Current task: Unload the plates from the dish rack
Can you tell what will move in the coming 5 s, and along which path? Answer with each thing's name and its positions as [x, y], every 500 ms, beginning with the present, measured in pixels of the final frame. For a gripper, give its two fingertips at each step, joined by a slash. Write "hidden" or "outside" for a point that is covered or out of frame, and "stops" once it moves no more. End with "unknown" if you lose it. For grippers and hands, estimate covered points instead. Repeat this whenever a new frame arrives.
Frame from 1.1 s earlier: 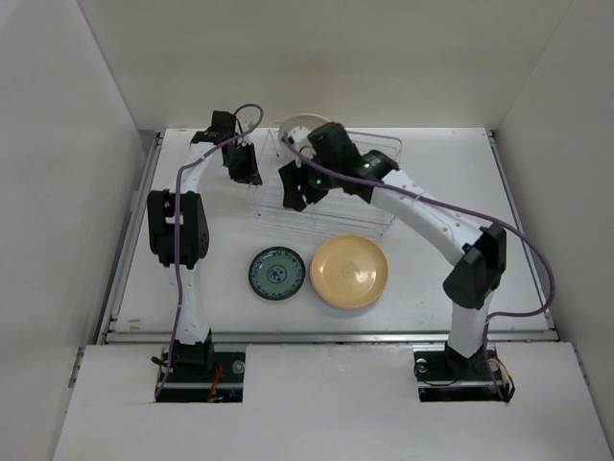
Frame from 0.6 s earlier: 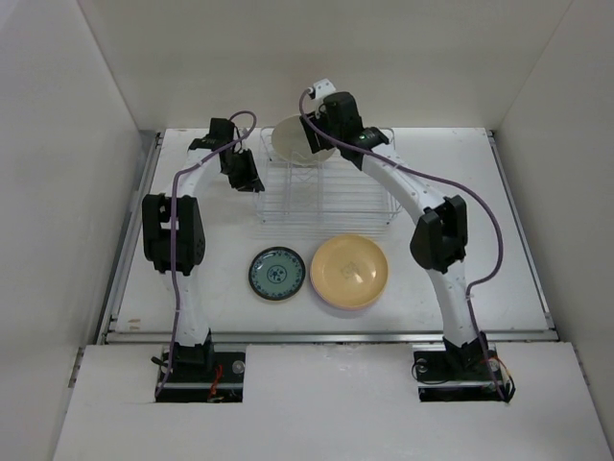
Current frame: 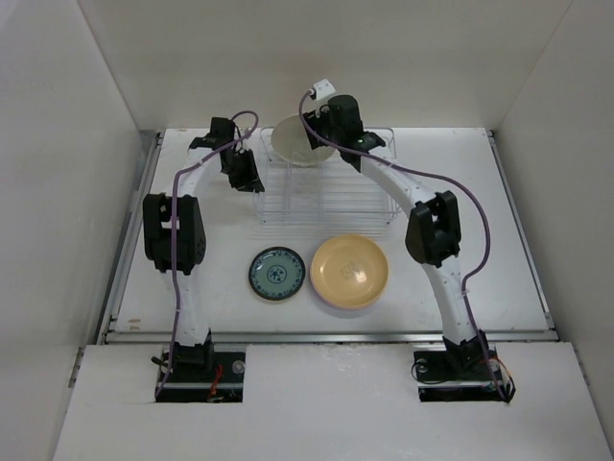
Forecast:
large cream plate: [304, 140] [304, 140] [300, 122] [295, 102] [306, 114] [339, 222] [350, 267] stops
small yellow patterned plate: hidden hidden hidden hidden [305, 142] [305, 142] [305, 142] [305, 142] [304, 142] [301, 138] [291, 124]
robot's right gripper: [309, 132]/[327, 123] [313, 120]/[334, 110] [325, 123]/[326, 122] [327, 115]/[327, 115] [341, 105]/[341, 105] [381, 250]/[381, 250] [382, 270]/[390, 271] [376, 257]/[401, 259] [329, 114]/[350, 108] [309, 134]/[321, 130] [311, 124]/[312, 124]

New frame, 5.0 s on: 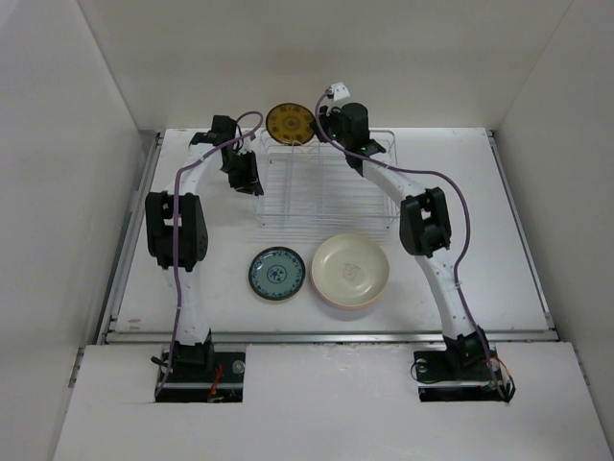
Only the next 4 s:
small yellow patterned plate: [291, 124] [300, 85] [293, 147] [285, 216] [277, 273] stops
robot's left gripper: [260, 195]/[264, 194] [261, 194]/[264, 194] [261, 194]/[264, 193] [261, 194]/[264, 193] [257, 197]/[269, 193] [227, 163]/[249, 160] [153, 182]/[196, 176] [152, 198]/[196, 193] [155, 200]/[199, 195]
robot's right gripper: [311, 124]/[312, 124] [324, 92]/[325, 91] [309, 237]/[309, 236] [295, 252]/[297, 250] [290, 241]/[308, 226] [410, 165]/[449, 174] [507, 195]/[543, 224] [483, 204]/[520, 228] [478, 207]/[514, 231]

